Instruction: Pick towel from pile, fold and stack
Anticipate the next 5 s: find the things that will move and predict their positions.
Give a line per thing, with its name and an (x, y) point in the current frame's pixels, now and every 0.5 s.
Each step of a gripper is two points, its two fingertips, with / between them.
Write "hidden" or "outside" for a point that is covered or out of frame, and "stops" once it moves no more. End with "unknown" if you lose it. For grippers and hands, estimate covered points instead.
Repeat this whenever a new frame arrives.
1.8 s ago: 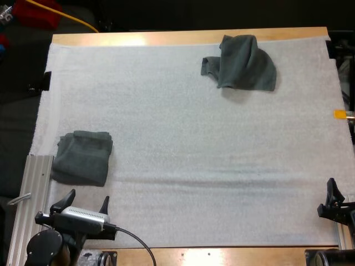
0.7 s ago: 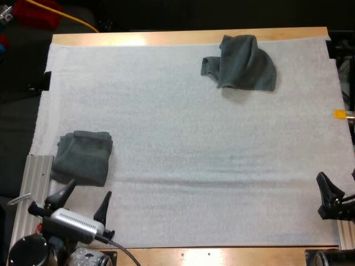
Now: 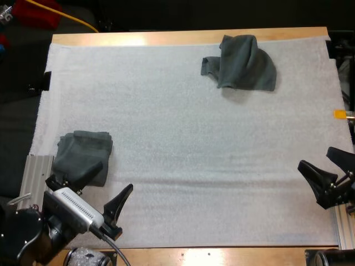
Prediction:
dark grey towel: (242, 65) (242, 65) (242, 65) (242, 65) (242, 65) (242, 65) (242, 65) (241, 66) (239, 74) (237, 82) (238, 96)
robot's left gripper: (101, 169)/(128, 188) (109, 158)/(134, 174) (108, 153)/(134, 170) stops
robot's right gripper: (300, 166)/(330, 146) (295, 136)/(323, 121) (288, 100)/(314, 94) (267, 87)/(292, 84) (255, 70)/(277, 73) (239, 65)/(259, 69) (232, 70)/(251, 77) (233, 76)/(238, 78) (234, 70)/(235, 70) (234, 58)/(234, 58) (246, 67)/(246, 67)

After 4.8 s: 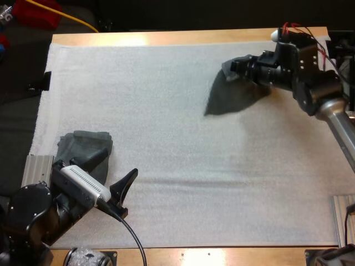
dark grey towel: (236, 87) (240, 109) (244, 132) (217, 149) (204, 145) (190, 136) (187, 134) stops
robot's left gripper: (108, 155)/(134, 171) (108, 155)/(134, 171) (108, 155)/(134, 171) (108, 155)/(134, 171) (109, 158)/(134, 174) (109, 159)/(134, 174) (109, 159)/(134, 175) (110, 172)/(135, 186) (104, 185)/(130, 196) (105, 187)/(130, 197) (104, 189)/(130, 199)
robot's right gripper: (241, 62)/(241, 62) (254, 76)/(255, 76) (252, 105)/(252, 105) (208, 124)/(208, 124) (179, 113)/(182, 111) (160, 102)/(181, 90) (182, 116)/(206, 101) (213, 130)/(241, 114) (237, 138)/(268, 121) (244, 156)/(274, 142) (237, 161)/(266, 153)

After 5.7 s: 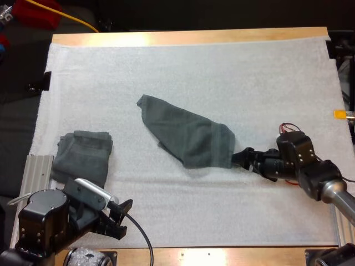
dark grey towel: (187, 134) (187, 134) (187, 134) (187, 134) (186, 131) (189, 130) (191, 137) (185, 142) (178, 141) (174, 145) (184, 165)
robot's right gripper: (236, 160)/(257, 162) (228, 156)/(248, 158) (221, 158)/(237, 161) (224, 162)/(231, 164) (226, 149)/(227, 149) (228, 140)/(229, 139) (228, 160)/(229, 160) (210, 186)/(211, 186) (199, 171)/(200, 171) (188, 156)/(189, 156) (193, 148)/(194, 147)

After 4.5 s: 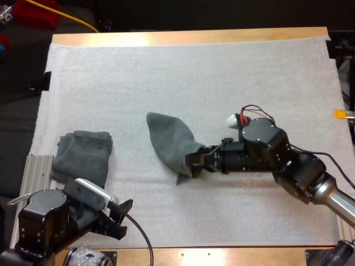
dark grey towel: (174, 145) (184, 165) (189, 158) (206, 125) (217, 100) (206, 110) (208, 145) (212, 182) (217, 175) (220, 166) (209, 151)
robot's right gripper: (188, 156)/(189, 156) (193, 148)/(194, 147) (179, 129)/(180, 128) (195, 78)/(196, 78) (220, 68)/(222, 68) (208, 93)/(210, 93) (206, 124)/(207, 124) (213, 160)/(214, 159) (217, 165)/(218, 163) (200, 131)/(202, 130) (182, 110)/(183, 110)

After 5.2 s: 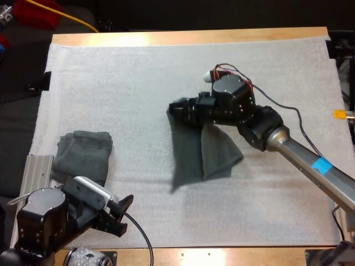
dark grey towel: (201, 146) (178, 136) (172, 133) (170, 132) (169, 132) (169, 132) (169, 132) (169, 132) (169, 132) (178, 143) (190, 157)
robot's left gripper: (105, 185)/(131, 195) (105, 185)/(131, 195) (105, 185)/(131, 195) (106, 184)/(131, 194) (115, 172)/(140, 180) (116, 169)/(141, 176) (117, 169)/(142, 176) (116, 169)/(141, 176) (116, 169)/(141, 176) (116, 169)/(141, 176) (122, 168)/(146, 174)
robot's right gripper: (174, 103)/(175, 102) (164, 92)/(165, 91) (162, 81)/(182, 75) (177, 98)/(199, 92) (199, 124)/(222, 116) (214, 153)/(236, 146) (211, 159)/(232, 157) (203, 159)/(221, 162) (210, 158)/(217, 159) (219, 170)/(220, 170) (242, 198)/(243, 198)

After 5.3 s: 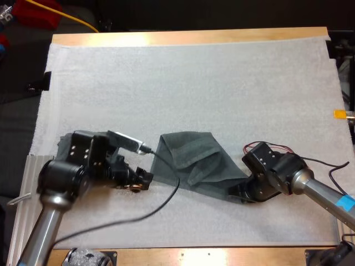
dark grey towel: (196, 165) (196, 165) (196, 165) (196, 165) (196, 165) (194, 169) (183, 178) (187, 182) (197, 184) (209, 195) (212, 200)
robot's left gripper: (130, 166)/(154, 170) (141, 167)/(163, 169) (148, 169)/(168, 169) (156, 170)/(175, 169) (161, 173)/(174, 171) (165, 178)/(165, 178) (155, 184)/(155, 184) (154, 180)/(154, 180) (146, 183)/(147, 183) (160, 201)/(161, 201) (164, 188)/(164, 188)
robot's right gripper: (246, 196)/(247, 195) (243, 192)/(244, 192) (242, 191)/(243, 191) (242, 191)/(243, 191) (242, 191)/(243, 191) (232, 189)/(233, 189) (222, 172)/(222, 172) (229, 179)/(230, 178) (251, 185)/(252, 184) (263, 193)/(264, 193) (267, 192)/(267, 191)

